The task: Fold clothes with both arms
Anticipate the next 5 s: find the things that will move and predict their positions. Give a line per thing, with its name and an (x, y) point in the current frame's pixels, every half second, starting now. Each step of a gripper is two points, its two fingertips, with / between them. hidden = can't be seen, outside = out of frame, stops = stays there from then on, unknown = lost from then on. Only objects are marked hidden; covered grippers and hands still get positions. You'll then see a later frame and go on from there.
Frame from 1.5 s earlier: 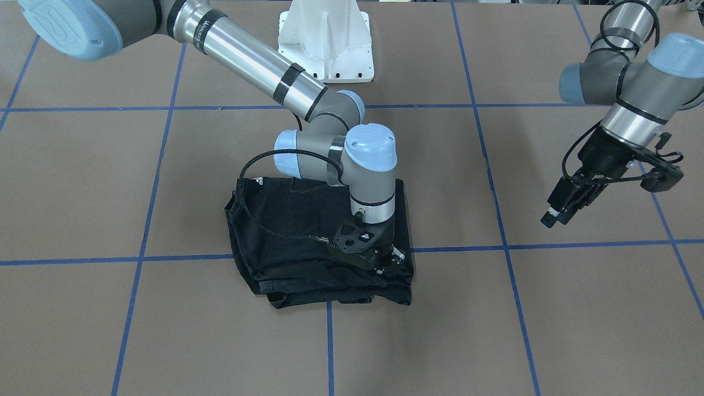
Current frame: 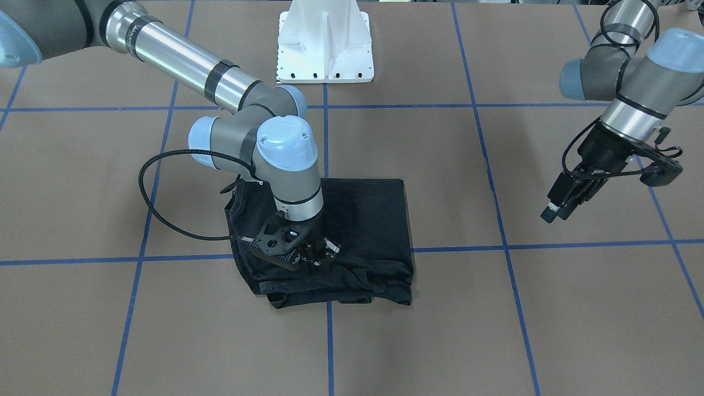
robot's left gripper: (559, 218)/(545, 220) (558, 219)/(544, 222) (558, 219)/(544, 222) (558, 219)/(543, 222) (557, 219)/(543, 222) (565, 219)/(547, 219) (610, 212)/(588, 208) (683, 187)/(644, 178) outside/(683, 157) outside/(681, 143) outside/(691, 132)
robot's right gripper: (316, 269)/(316, 269) (312, 255)/(312, 255) (299, 256)/(299, 256) (267, 300)/(267, 300) (236, 327)/(236, 327) (159, 302)/(159, 302) (59, 260)/(59, 260) outside outside outside outside

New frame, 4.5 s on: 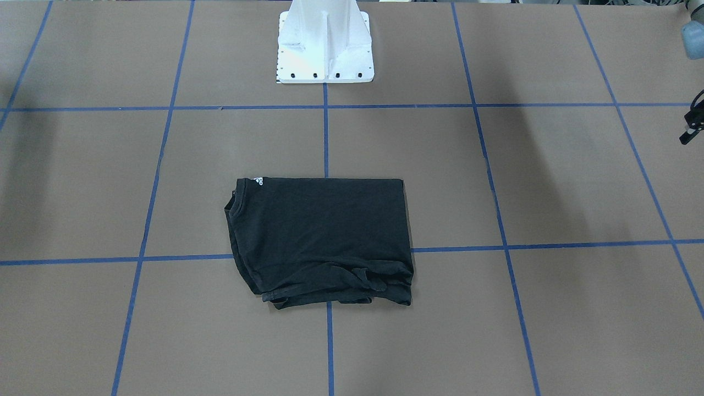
robot's left gripper: outside/(681, 143) outside/(691, 132) outside/(700, 114) outside outside outside stops

